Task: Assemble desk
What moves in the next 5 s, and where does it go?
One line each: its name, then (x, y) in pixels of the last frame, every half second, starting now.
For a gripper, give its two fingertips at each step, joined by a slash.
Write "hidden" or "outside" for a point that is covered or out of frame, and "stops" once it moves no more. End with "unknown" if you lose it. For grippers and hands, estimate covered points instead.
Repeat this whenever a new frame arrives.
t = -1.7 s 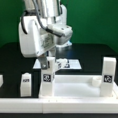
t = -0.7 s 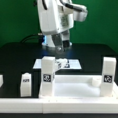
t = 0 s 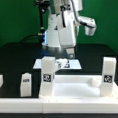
white desk top: (78, 87) (78, 87) (78, 87) (78, 87) (78, 86) (82, 79) (86, 71) (89, 66) (86, 66) (76, 69) (71, 71)
gripper: (73, 51)/(72, 58) (70, 59)/(69, 65) (71, 74)/(72, 82) (74, 77)/(74, 83) (75, 79)/(76, 80) (77, 62)/(77, 62) (71, 61)/(72, 61) (68, 60)/(70, 61) (59, 67)/(60, 67) (56, 70)/(58, 69) (62, 76)/(62, 75)

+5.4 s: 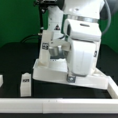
white desk top: (71, 73) (74, 78) (76, 83) (78, 86) (77, 86) (77, 87) stops
gripper: (69, 79)/(68, 79) (70, 82)/(70, 81) (78, 92)/(78, 91) (78, 97)/(78, 96) (78, 97)/(78, 97) (79, 86)/(78, 78) (70, 78)/(81, 73) (57, 49)/(75, 48) (50, 40)/(73, 42) (42, 30)/(63, 31) (38, 40)/(56, 41)

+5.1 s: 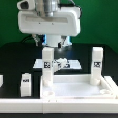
white desk leg: (57, 65) (57, 65) (57, 65) (57, 65) (56, 65) (47, 64) (35, 64) stops
gripper: (40, 45)/(58, 47) (42, 48)/(59, 49) (42, 60)/(57, 62) (44, 63)/(57, 66) (44, 66)/(55, 68) (43, 66)/(49, 67) (24, 65)/(30, 66) (24, 65)/(33, 67) (21, 61)/(33, 62) (22, 59)/(33, 61) (21, 59)/(31, 62)

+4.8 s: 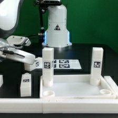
white desk leg: (34, 64) (34, 64) (33, 61) (31, 56) (27, 53) (21, 39) (26, 41) (58, 47) (88, 48) (97, 55) (107, 61)
gripper: (21, 59)/(31, 61) (23, 63)/(33, 66) (26, 64)/(32, 67) (19, 54)/(24, 55) (18, 50)/(23, 50) (11, 33)/(18, 31) (19, 22)/(28, 20) (52, 32)/(62, 31) (82, 34)/(93, 33) (85, 34)/(96, 34) (106, 46)/(117, 46)

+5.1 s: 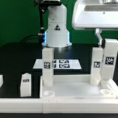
white desk leg: (109, 62) (108, 67) (109, 70) (109, 73) (110, 74) (110, 74) (110, 74) (110, 74) (106, 74) (108, 75) (110, 76)
gripper: (105, 46)/(117, 46) (103, 52)/(114, 52) (106, 55)/(117, 55) (106, 58)/(117, 58) (107, 60)/(117, 61) (95, 58)/outside (95, 60)/outside (98, 60)/outside (103, 61)/(114, 62) (105, 62)/(113, 64) (105, 62)/(109, 65)

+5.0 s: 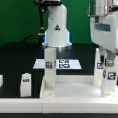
white desk leg: (110, 76) (112, 76) (111, 76) (109, 76) (109, 76) (109, 76) (109, 76) stops
gripper: (105, 62)/(109, 65) (102, 59)/outside (102, 61)/outside (107, 62)/outside (104, 61)/(113, 63) (110, 61)/(111, 64) (108, 61)/outside (101, 62)/outside (106, 63)/outside (111, 63)/(115, 64) (111, 62)/(115, 64)

